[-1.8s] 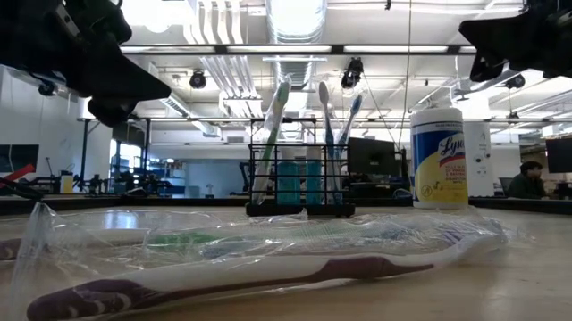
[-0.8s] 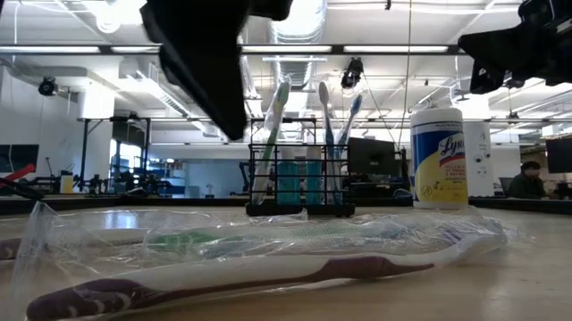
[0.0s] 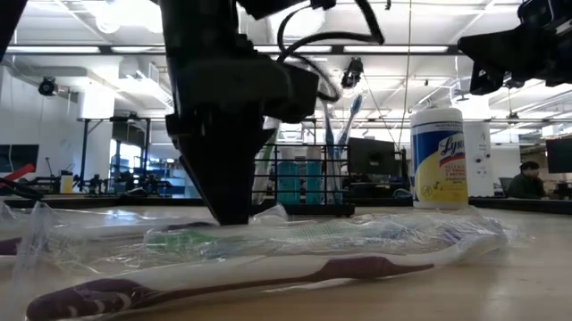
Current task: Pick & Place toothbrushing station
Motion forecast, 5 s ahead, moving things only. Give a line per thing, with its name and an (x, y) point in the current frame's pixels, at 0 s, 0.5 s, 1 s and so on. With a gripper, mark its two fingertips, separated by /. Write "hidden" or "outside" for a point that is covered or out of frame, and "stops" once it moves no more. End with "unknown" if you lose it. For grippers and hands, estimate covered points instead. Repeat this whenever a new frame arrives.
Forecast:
wrapped purple and white toothbrush: (134, 232) (168, 222) (182, 133) (151, 56) (137, 68) (135, 55) (170, 20) (241, 40) (269, 86) (272, 111) (270, 139)
robot's left gripper: (229, 239)/(235, 246) (219, 256)/(218, 259) (240, 111)/(240, 111) (174, 21)/(173, 19) (151, 33)/(150, 32) (147, 47)/(147, 46) outside (244, 12)/(244, 11) (273, 56)/(273, 56) (281, 83)/(281, 82) (286, 108)/(286, 108)

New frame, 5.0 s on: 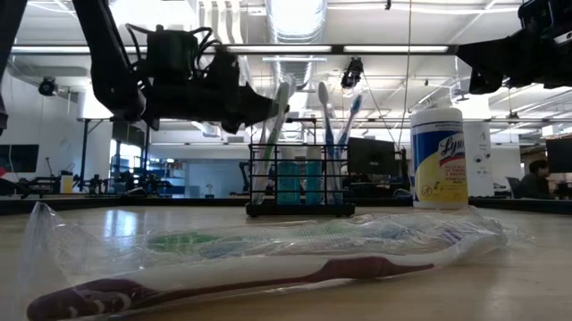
robot's left gripper: (286, 108)/(286, 108) (279, 127)/(280, 127) (278, 131)/(279, 129) (270, 96)/(271, 87) (219, 44)/(214, 34) (181, 22)/(180, 22) (167, 38)/(166, 38) (191, 31)/(191, 31) (300, 83)/(302, 70) (334, 195)/(344, 186) (322, 219)/(330, 212)

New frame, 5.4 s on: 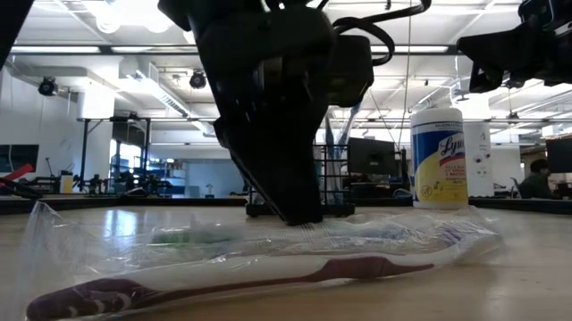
wrapped green and white toothbrush: (296, 234) (302, 182) (289, 65) (194, 45) (160, 65) (198, 44) (250, 12) (337, 11) (401, 24) (415, 32) (417, 38)
wrapped blue and white toothbrush: (345, 237) (355, 234) (368, 238) stops
robot's left gripper: (307, 243)/(311, 245) (306, 234)/(306, 235) (302, 74)/(302, 73) (193, 32)/(193, 31) (162, 57)/(161, 56) (173, 27)/(173, 26) outside outside (415, 2)/(416, 2) (424, 15)/(425, 14) (419, 30)/(420, 30)
robot's right gripper: (458, 43)/(458, 43) (458, 43)/(458, 43) (458, 43)/(458, 43) (458, 43)/(458, 43) (458, 43)/(458, 43) (457, 43)/(457, 43) (457, 43)/(457, 43) (465, 28)/(450, 43) (459, 11)/(439, 33) (446, 10)/(429, 30) (438, 11)/(423, 28)

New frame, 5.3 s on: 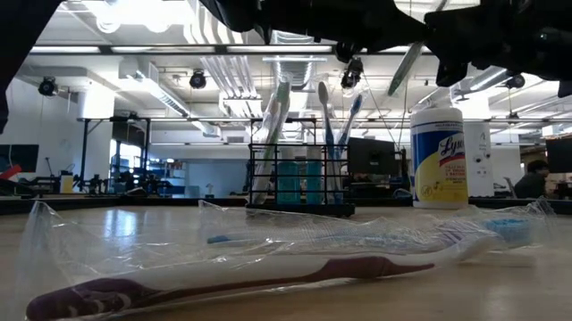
wrapped green and white toothbrush: (418, 42) (418, 44) (421, 42) (423, 39) (429, 38) (441, 37) (456, 36) (464, 39) (424, 47) (372, 66) (343, 100)
robot's left gripper: (419, 31)/(420, 31) (417, 38)/(418, 37) (415, 48)/(419, 45) (393, 57)/(396, 53) (257, 20)/(257, 20) (174, 67)/(174, 67) (162, 92)/(162, 92) (162, 94)/(161, 93) (163, 92)/(162, 91) (162, 92)/(162, 92) (159, 111)/(159, 111)
robot's right gripper: (424, 19)/(414, 31) (419, 23)/(416, 26) (419, 28)/(417, 29) (421, 24)/(421, 25) (424, 29)/(423, 30) (439, 19)/(438, 20) outside (462, 31)/(461, 31) (428, 35)/(428, 36) (358, 70)/(358, 70) (335, 88)/(335, 88)

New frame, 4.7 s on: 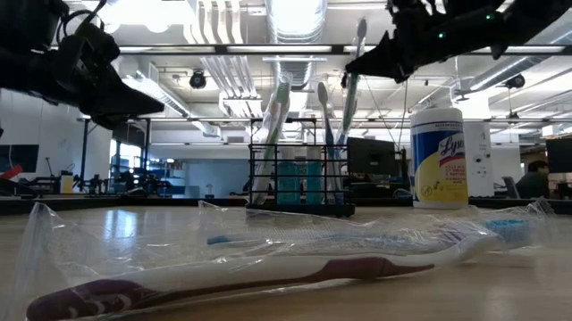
wrapped green and white toothbrush: (353, 78) (337, 114) (333, 138) (333, 144) stops
robot's left gripper: (160, 103)/(160, 102) (159, 110)/(159, 110) (159, 110)/(159, 109) (159, 109)/(159, 109) (159, 107)/(159, 106) (160, 105)/(160, 104) (163, 78)/(163, 78) (230, 38)/(230, 37) (308, 133)/(313, 117) (304, 223)/(300, 218) (280, 247)/(275, 255)
robot's right gripper: (347, 68)/(347, 69) (330, 103)/(330, 103) (325, 136)/(325, 136) (323, 128)/(327, 131) (358, 45)/(358, 55) outside/(434, 1) (451, 21)/(451, 21) (449, 28)/(449, 28) stops

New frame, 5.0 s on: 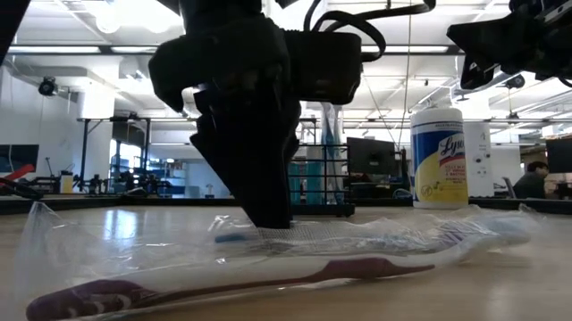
wrapped blue and white toothbrush: (372, 239) (365, 189) (286, 15) (217, 11) (259, 9) (300, 8) (317, 7) (319, 7) (358, 12) (406, 18) (439, 44)
robot's left gripper: (280, 247)/(275, 255) (289, 195)/(288, 195) (259, 42)/(259, 40) (207, 33)/(206, 31) (229, 18)/(229, 16) (297, 10)/(297, 9) (315, 16)/(316, 15) (314, 20)/(315, 19) (315, 20)/(317, 16) (248, 43)/(247, 29) (181, 59)/(181, 59)
robot's right gripper: (448, 31)/(448, 31) (448, 31)/(448, 31) (448, 31)/(448, 31) (448, 28)/(448, 28) outside/(455, 0) outside outside outside outside outside (442, 22)/(442, 23)

